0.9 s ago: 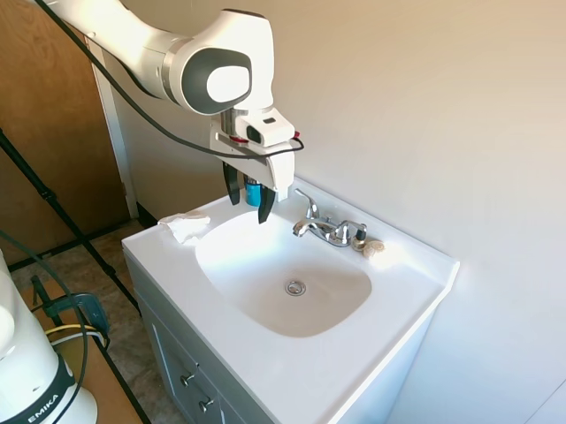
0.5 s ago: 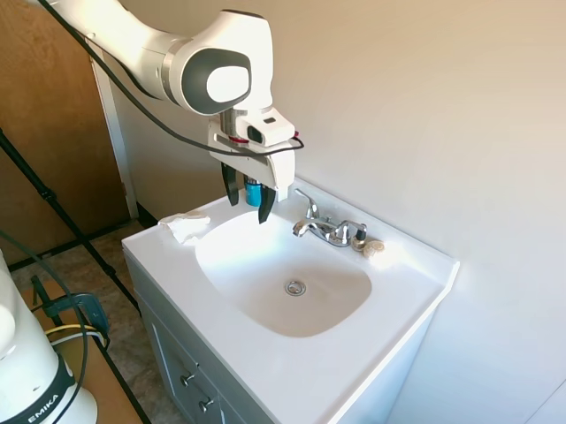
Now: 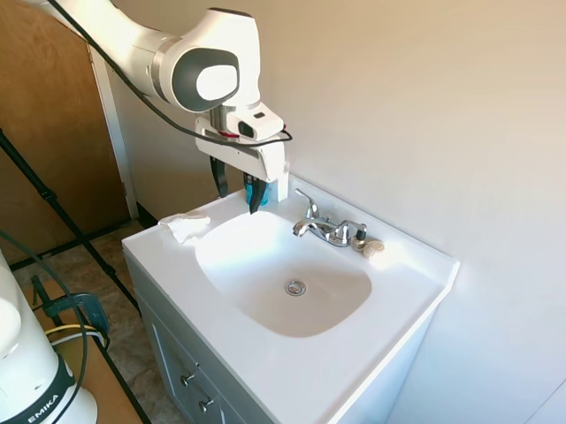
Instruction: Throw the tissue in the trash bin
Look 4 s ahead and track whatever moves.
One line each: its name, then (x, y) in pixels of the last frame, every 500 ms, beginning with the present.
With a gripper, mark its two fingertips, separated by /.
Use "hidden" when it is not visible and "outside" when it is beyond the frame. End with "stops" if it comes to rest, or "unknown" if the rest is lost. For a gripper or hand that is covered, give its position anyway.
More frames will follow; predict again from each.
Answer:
crumpled white tissue: (184, 226) (184, 226) (184, 226) (182, 227) (189, 229) (191, 217) (194, 206) (176, 187) (171, 209)
robot gripper: (223, 197)/(252, 214) (183, 200)/(209, 214) (169, 216)/(194, 231) (167, 223)/(190, 237) (176, 224)/(187, 235) (179, 213)/(186, 220) (181, 201)/(184, 204) (164, 183)/(167, 185) (161, 205)/(164, 208)

